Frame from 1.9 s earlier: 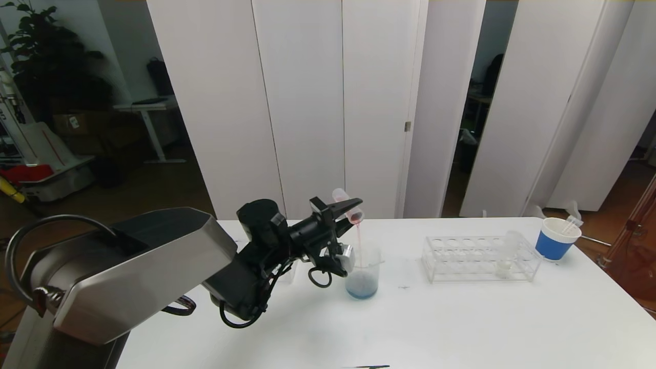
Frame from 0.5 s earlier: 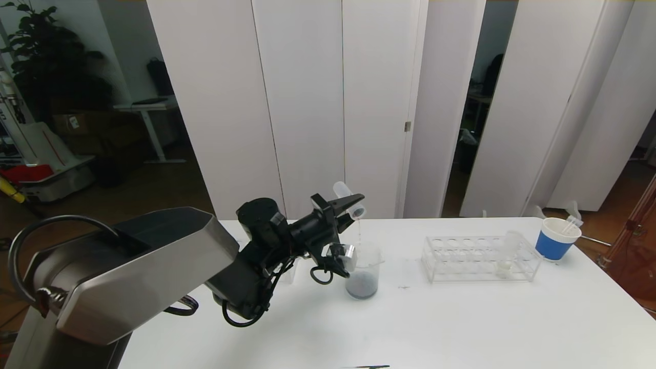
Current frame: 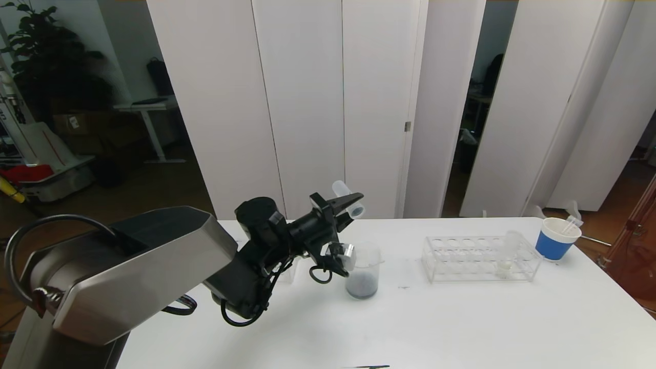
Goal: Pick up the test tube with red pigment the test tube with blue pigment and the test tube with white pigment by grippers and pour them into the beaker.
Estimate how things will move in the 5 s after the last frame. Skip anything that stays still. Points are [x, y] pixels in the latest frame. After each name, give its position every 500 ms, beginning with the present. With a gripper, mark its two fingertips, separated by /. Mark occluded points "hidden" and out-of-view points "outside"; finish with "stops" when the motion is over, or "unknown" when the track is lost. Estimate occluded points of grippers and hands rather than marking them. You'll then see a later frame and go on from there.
test tube with red pigment: [347, 200] [346, 196] [326, 192] [299, 190] [249, 190] [173, 191] [143, 193] [162, 216] [163, 222] [164, 227] [169, 234]
left gripper: [364, 195]/[358, 214] [362, 191]/[356, 211] [333, 185]/[340, 203] [297, 181]/[315, 192] [240, 181]/[263, 180] [162, 180]/[186, 178] [132, 183]/[156, 180] [150, 206]/[173, 202] [151, 211]/[173, 208] [150, 216]/[172, 213] [138, 214]/[182, 209]

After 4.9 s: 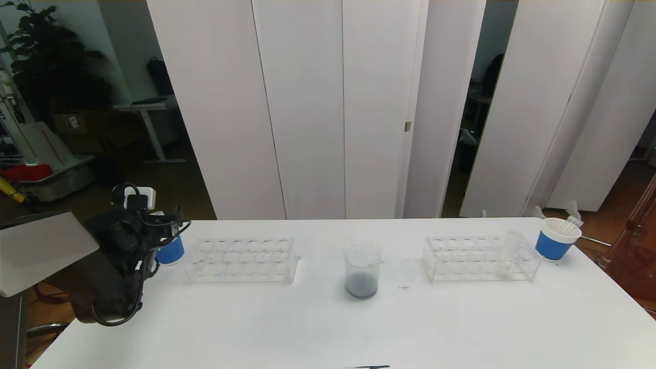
left gripper: [138, 215]/[182, 210] [133, 207]/[179, 201] [113, 183]/[161, 178] [80, 185]/[131, 178] outside outside outside outside outside outside outside

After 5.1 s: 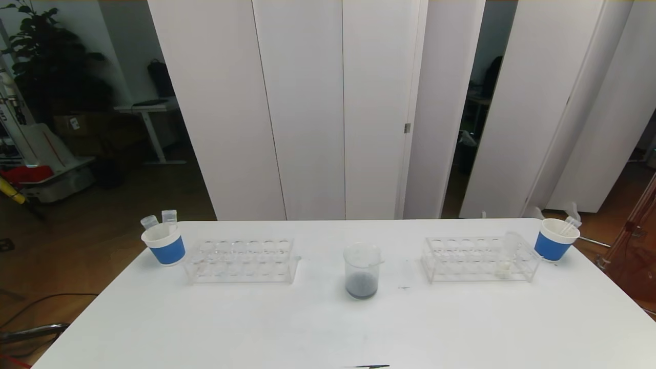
right gripper: outside outside outside outside [594, 150]/[636, 154] [565, 178]/[606, 181] [535, 212]/[578, 212] [511, 243]/[557, 239] [496, 247]/[542, 242] [485, 244]/[530, 240] [486, 242]/[524, 239]

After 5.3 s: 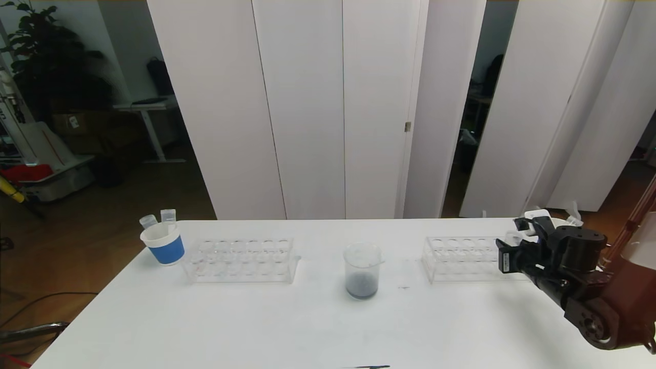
test tube with white pigment: [508, 255] [509, 253] [513, 230] [489, 206] [460, 182] [432, 165] [405, 177] [380, 189] [377, 190] [373, 194] [372, 198]
right gripper: [497, 240]/[519, 240] [497, 238]/[520, 238] [502, 214]/[524, 214] [477, 191]/[498, 189] [447, 169]/[468, 166] [418, 155]/[438, 149] [390, 170]/[409, 162] [364, 185]/[382, 173] [361, 191]/[375, 176] [361, 199]/[367, 183] [360, 205]/[363, 188]

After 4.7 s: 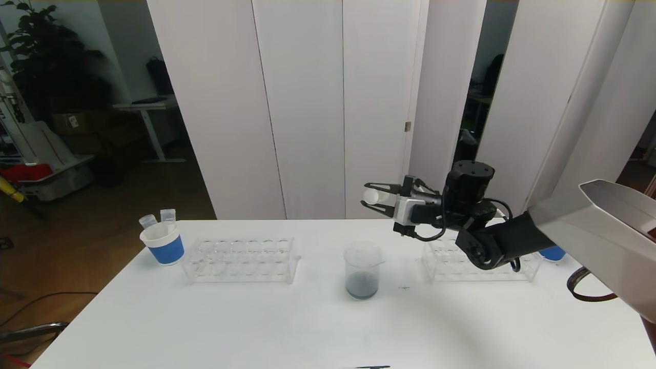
test tube with white pigment: [372, 195] [372, 199] [373, 200] [376, 204] [375, 206] [374, 204] [373, 200] [372, 196] [371, 190] [371, 185] [375, 169]
right gripper: [361, 202]/[365, 186] [360, 205]/[362, 189] [359, 206]/[361, 190] [362, 212]/[364, 196] [361, 213]/[363, 198] [361, 212]/[361, 197] [360, 209]/[361, 195] [358, 205]/[359, 191] [357, 201]/[358, 188] [357, 196]/[358, 182] [359, 178]/[362, 163]

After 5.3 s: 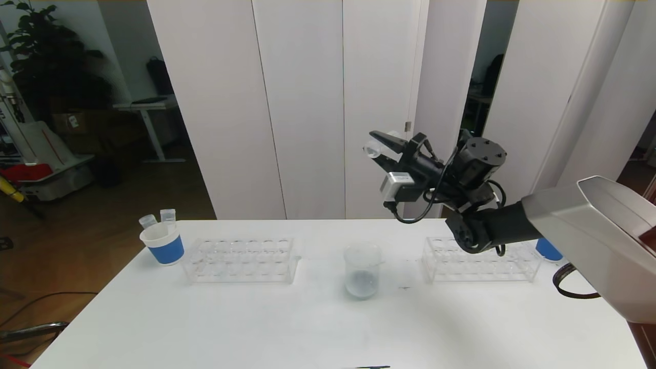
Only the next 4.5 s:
test tube with white pigment: [382, 145] [431, 117] [460, 143] [463, 165] [492, 167] [563, 151] [578, 175] [563, 197] [557, 216] [556, 228]
right gripper: [365, 150]/[370, 132] [415, 112]/[432, 97] [446, 134]/[468, 129] [452, 158]/[474, 156] [482, 159]/[504, 158] [553, 144]/[575, 143] [569, 167]/[591, 167] [553, 190]/[576, 190] [549, 205]/[571, 205] [546, 207]/[584, 208]

